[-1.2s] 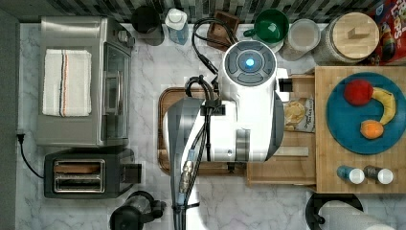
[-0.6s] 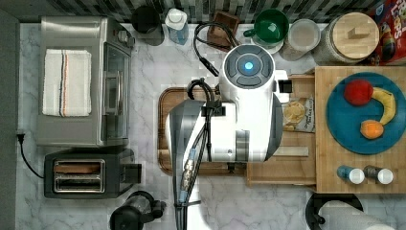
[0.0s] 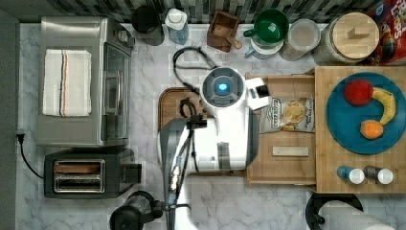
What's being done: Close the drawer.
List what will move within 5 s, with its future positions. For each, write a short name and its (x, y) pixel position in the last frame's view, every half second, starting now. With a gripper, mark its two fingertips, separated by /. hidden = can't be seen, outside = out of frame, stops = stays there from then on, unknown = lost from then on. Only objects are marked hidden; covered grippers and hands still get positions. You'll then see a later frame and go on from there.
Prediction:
wooden drawer with black handle: (280, 130) (280, 130) (280, 130) (280, 130) (280, 130) (285, 130) (295, 130) (313, 130) (334, 130) (339, 130) (339, 130)
bag of potato chips: (288, 114) (288, 114) (288, 114) (288, 114) (288, 114) (292, 114) (301, 114) (313, 114) hidden hidden hidden
small pale wooden block: (291, 151) (291, 151) (291, 151) (291, 151) (291, 151) (294, 151) (304, 151) (316, 151) hidden hidden hidden
gripper: (242, 120)/(218, 108) (217, 120)/(205, 117) (207, 120)/(202, 120) (208, 118)/(203, 119) (219, 128)/(213, 128) (233, 123)/(228, 123) (240, 121)/(235, 123) (263, 122)/(258, 123) (298, 123)/(293, 124) stops

